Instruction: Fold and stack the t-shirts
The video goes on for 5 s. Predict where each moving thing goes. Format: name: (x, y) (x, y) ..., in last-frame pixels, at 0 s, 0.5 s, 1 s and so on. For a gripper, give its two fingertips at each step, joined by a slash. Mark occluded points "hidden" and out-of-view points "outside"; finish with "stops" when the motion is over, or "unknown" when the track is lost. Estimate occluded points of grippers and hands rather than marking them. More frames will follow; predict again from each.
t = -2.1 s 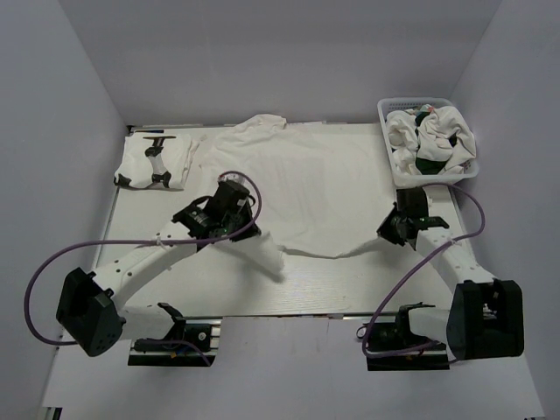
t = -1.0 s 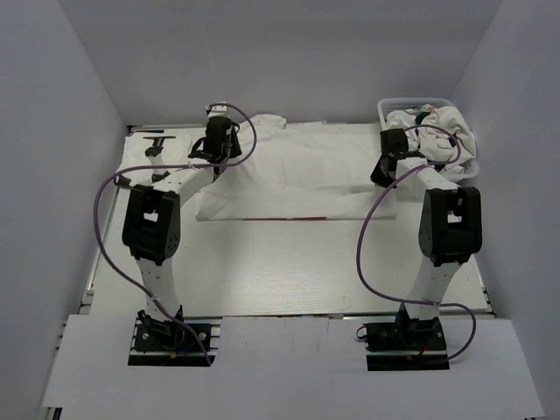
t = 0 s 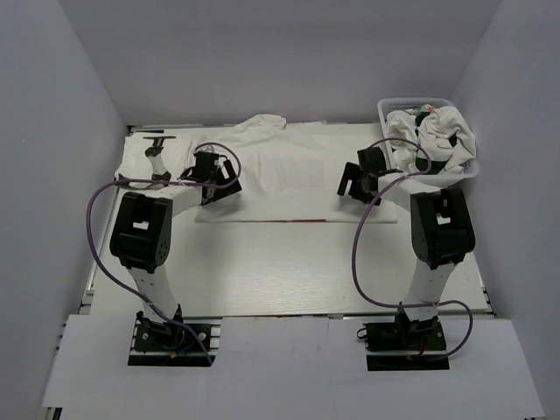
white t-shirt with red Coca-Cola print: (296, 172) (294, 205) (291, 229) (291, 234) (291, 234) (292, 231) (292, 229) (292, 229) (292, 233) (292, 241) (293, 249)
robot's left gripper: (216, 198)/(239, 189) (205, 252)/(227, 238) (214, 197)/(239, 190) (250, 135)/(268, 148) (256, 160)/(267, 169) (258, 154)/(258, 154) (258, 160)/(258, 160) (258, 158)/(258, 158) (253, 172)/(253, 172) (245, 195)/(245, 195) (238, 223)/(238, 223)
robot's right gripper: (341, 195)/(364, 202) (345, 236)/(369, 245) (347, 203)/(373, 211) (349, 183)/(375, 191) (351, 190)/(375, 197) (353, 183)/(377, 191) (350, 168)/(371, 178) (356, 176)/(367, 182) (367, 190)/(367, 190) (375, 202)/(375, 202) (376, 209)/(376, 209)

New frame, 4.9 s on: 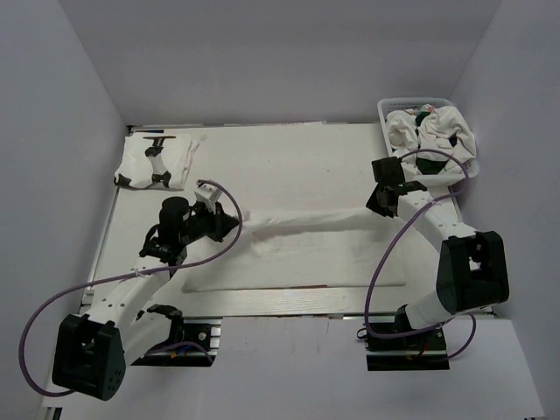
white t-shirt with red Coca-Cola print: (293, 249) (293, 249) (293, 249) (293, 249) (297, 253) (302, 258) (313, 242) (290, 220) (282, 215) stops
robot's left gripper: (238, 221)/(238, 221) (235, 267)/(250, 273) (234, 235)/(250, 234) (223, 252)/(245, 242) (207, 288)/(233, 274) (210, 261)/(236, 249) (240, 218)/(261, 205) (279, 141)/(291, 130) (281, 138)/(294, 128) (271, 129)/(281, 135) (239, 256)/(260, 251)
robot's right gripper: (376, 209)/(376, 209) (371, 229)/(394, 243) (362, 212)/(387, 223) (349, 217)/(373, 225) (359, 215)/(382, 226) (361, 217)/(384, 228) (355, 229)/(379, 239) (295, 296)/(314, 286) (288, 301)/(304, 284) (297, 278)/(315, 266) (314, 284)/(337, 277)

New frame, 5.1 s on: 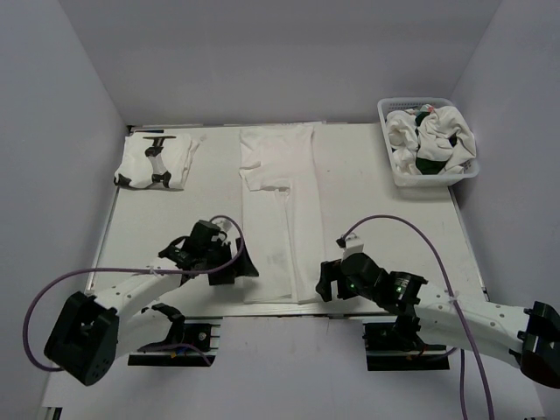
white t-shirt with red Coca-Cola print: (282, 215) (282, 215) (281, 212) (280, 193) (281, 183) (281, 180) (281, 180) (281, 180) (281, 180) (281, 181) (282, 200)
robot's left gripper: (236, 280)/(258, 273) (242, 297)/(257, 294) (249, 299)/(249, 299) (259, 239)/(259, 239) (252, 195)/(252, 195) (237, 179)/(260, 170) (226, 221)/(250, 212) (225, 234)/(248, 225) (243, 231)/(250, 229) (249, 231)/(249, 231) (247, 242)/(247, 242)
robot's right gripper: (316, 288)/(340, 281) (314, 291)/(330, 287) (321, 293)/(321, 293) (314, 241)/(314, 241) (315, 200)/(315, 200) (295, 178)/(318, 179) (282, 206)/(304, 201) (280, 164)/(302, 162) (313, 211)/(337, 212) (313, 226)/(319, 227) (321, 246)/(321, 246)

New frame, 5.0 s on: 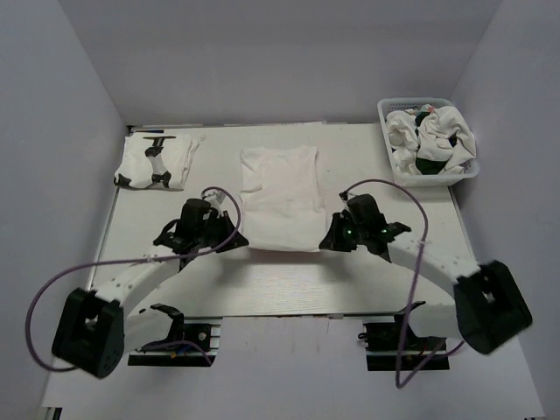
white t-shirt with red Coca-Cola print: (282, 199) (283, 200) (284, 195) (284, 190) (284, 190) (284, 189) (285, 186) (285, 186) (287, 186) (281, 184) (234, 176)
robot's left gripper: (247, 241)/(247, 241) (246, 206)/(246, 206) (247, 161)/(247, 161) (239, 167)/(260, 158) (238, 178)/(260, 172) (255, 180)/(274, 174) (249, 174)/(269, 169) (237, 177)/(260, 172) (249, 190)/(265, 187) (255, 185)/(255, 185) (211, 152)/(211, 152)
robot's right gripper: (321, 245)/(321, 245) (319, 211)/(319, 211) (319, 166)/(319, 166) (308, 164)/(328, 171) (308, 156)/(328, 158) (291, 148)/(309, 154) (311, 151)/(329, 158) (333, 177)/(355, 181) (350, 177)/(375, 183) (360, 180)/(385, 187) (361, 182)/(386, 189)

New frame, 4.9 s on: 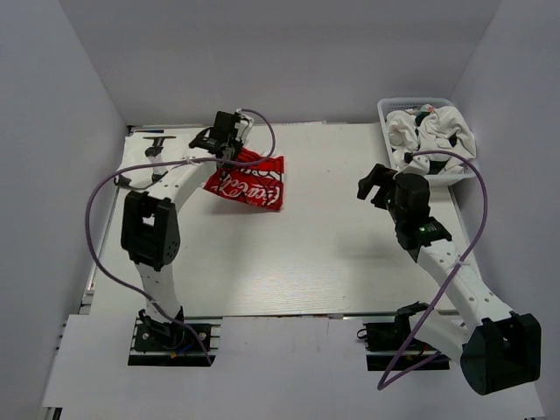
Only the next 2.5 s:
white t-shirt with red Coca-Cola print: (248, 178) (193, 166) (175, 151) (167, 160) (160, 163) (160, 164)
robot's left gripper: (223, 160)/(223, 160) (170, 140)/(170, 140) (148, 124)/(148, 124) (133, 147)/(133, 147) (106, 148)/(132, 147) (147, 142)/(173, 134)
robot's right gripper: (361, 181)/(387, 188) (358, 185)/(383, 192) (353, 187)/(378, 194) (348, 185)/(373, 191) (344, 186)/(369, 192) (340, 188)/(365, 193)

